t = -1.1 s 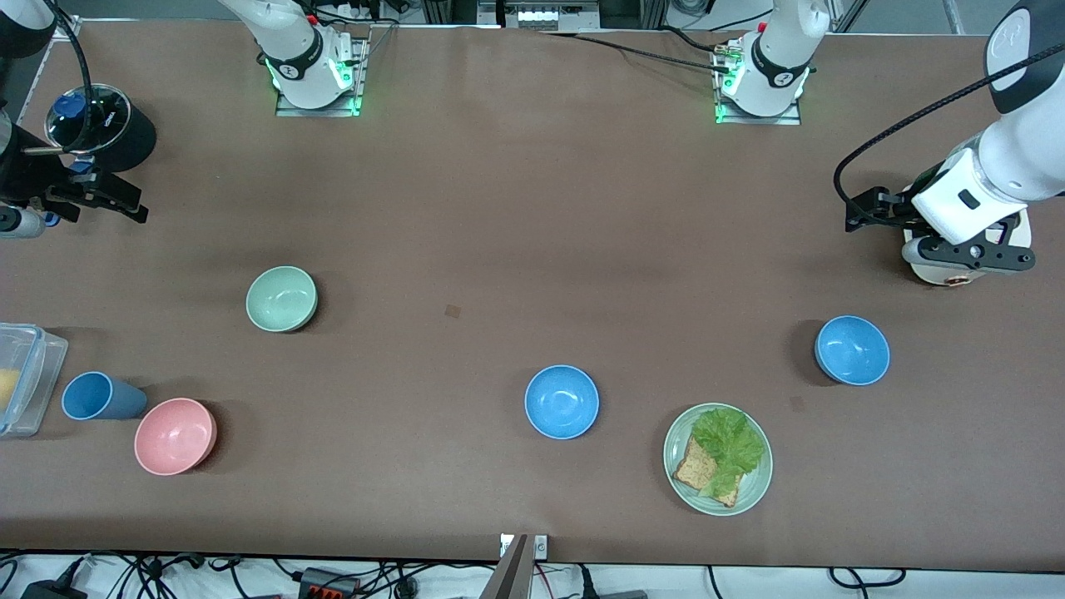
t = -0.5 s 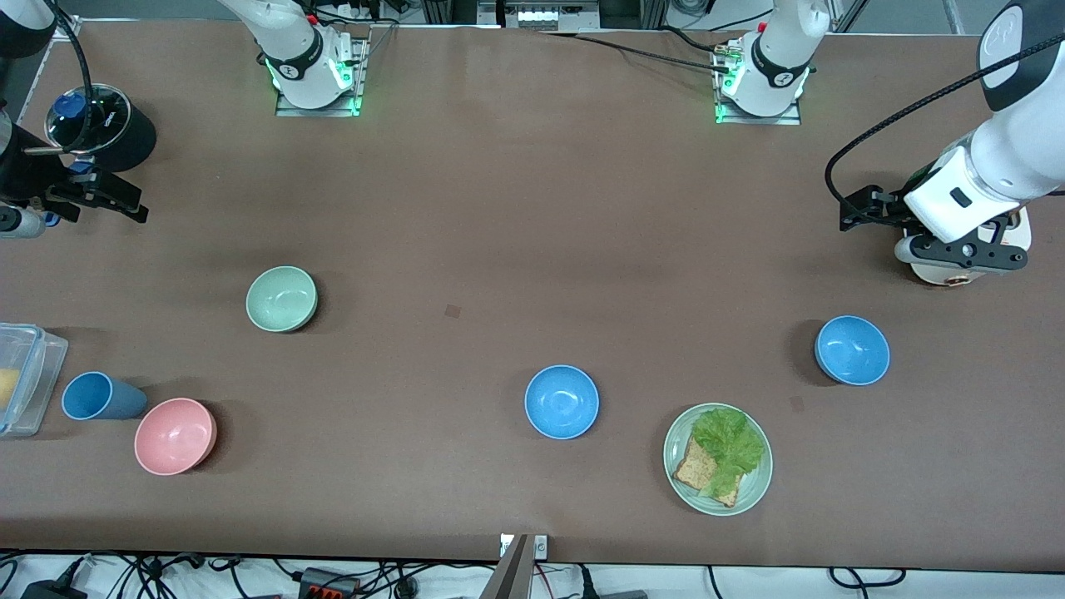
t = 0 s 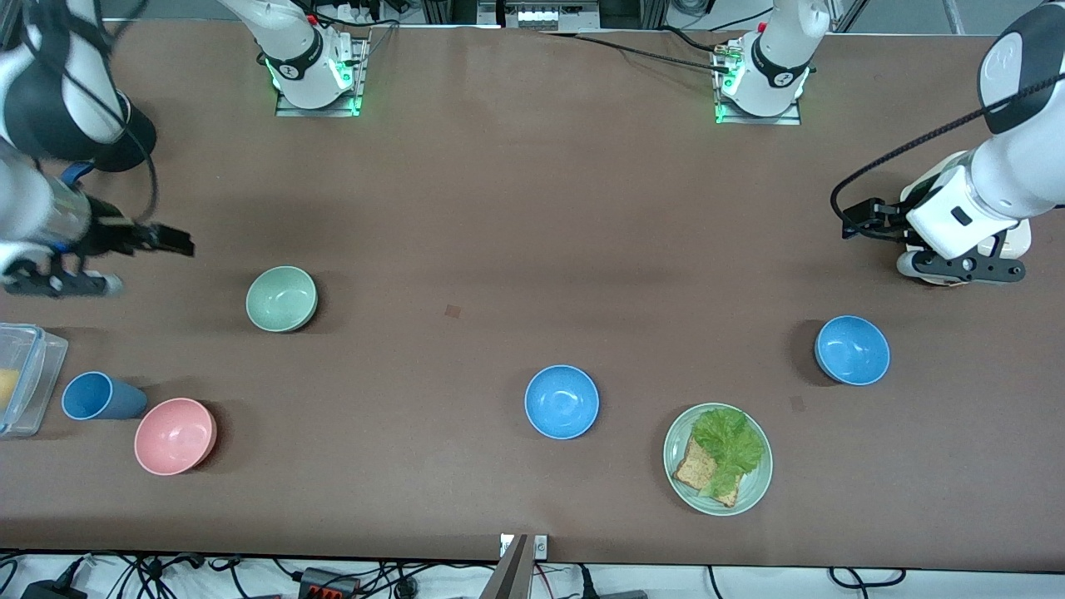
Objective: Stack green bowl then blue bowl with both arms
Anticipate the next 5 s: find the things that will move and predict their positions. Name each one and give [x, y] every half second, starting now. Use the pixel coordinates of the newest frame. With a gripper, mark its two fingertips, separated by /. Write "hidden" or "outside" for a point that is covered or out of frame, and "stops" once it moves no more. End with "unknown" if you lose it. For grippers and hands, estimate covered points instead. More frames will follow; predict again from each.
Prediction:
green bowl: [281, 299] [281, 299] [303, 296] [326, 291] [451, 277] [534, 272] [548, 271] stops
blue bowl: [852, 351] [852, 351] [852, 351] [852, 351] [852, 351] [852, 351] [842, 340] [822, 313] [763, 271] [663, 251] [585, 244]
robot's left gripper: [846, 233]/[905, 239] [843, 274]/[896, 275] [846, 323]/[894, 323] [848, 336]/[894, 340] [852, 345]/[896, 352] [865, 350]/[888, 356] [872, 351]/[875, 352] [858, 324]/[861, 325] [797, 274]/[799, 274] [675, 239]/[677, 239] [612, 239]/[614, 239]
robot's right gripper: [136, 251]/[191, 252] [209, 299]/[254, 300] [243, 294]/[264, 294] [283, 296]/[285, 295] [432, 273]/[434, 273] [501, 270]/[503, 270] [511, 271]/[524, 273] [408, 290]/[459, 300] [245, 330]/[299, 341] [79, 301]/[139, 308] [41, 270]/[107, 273]

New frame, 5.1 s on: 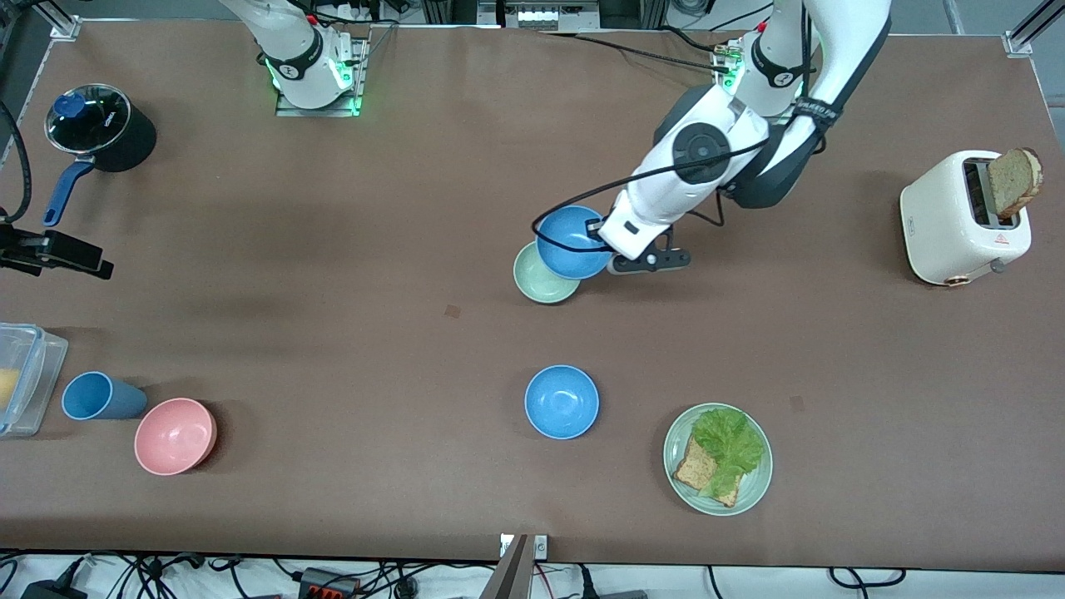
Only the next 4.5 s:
blue bowl: [574, 243] [552, 258] [543, 261] stops
robot's left gripper: [607, 240]/[609, 240] [588, 261]/[590, 261] [576, 264]/[579, 264] [572, 267]/[584, 268] [613, 291]/[631, 290] [693, 324]/[740, 327] [780, 321]/[835, 315] [856, 269]/[916, 267] [861, 246]/[920, 247] [857, 245]/[917, 247]
robot's right gripper: [43, 269]/[109, 272] [61, 251]/[124, 254] [68, 225]/[131, 227] stops

